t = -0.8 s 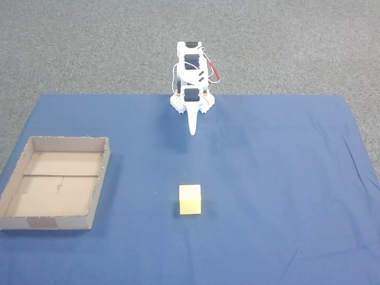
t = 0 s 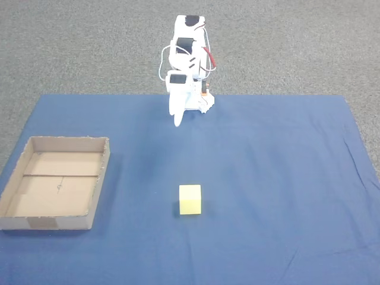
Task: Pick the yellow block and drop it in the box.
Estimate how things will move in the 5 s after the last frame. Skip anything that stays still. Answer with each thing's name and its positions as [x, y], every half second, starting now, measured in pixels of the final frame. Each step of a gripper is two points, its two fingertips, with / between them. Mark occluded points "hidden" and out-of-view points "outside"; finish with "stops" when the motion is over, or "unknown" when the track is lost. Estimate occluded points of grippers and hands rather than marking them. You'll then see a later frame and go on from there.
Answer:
yellow block: [190, 199] [190, 199] [190, 199] [166, 186] [126, 164] [87, 141] [66, 152] [57, 172] [53, 178] stops
white robot gripper: [177, 125]/[173, 115] [187, 178]/[187, 165] [191, 199]/[190, 186] [168, 191]/[169, 181] [126, 165]/[132, 160] [85, 139]/[94, 139] [63, 149]/[74, 148] [60, 145]/[76, 146] [139, 103]/[147, 105] [192, 94]/[192, 95] [191, 114]/[191, 113]

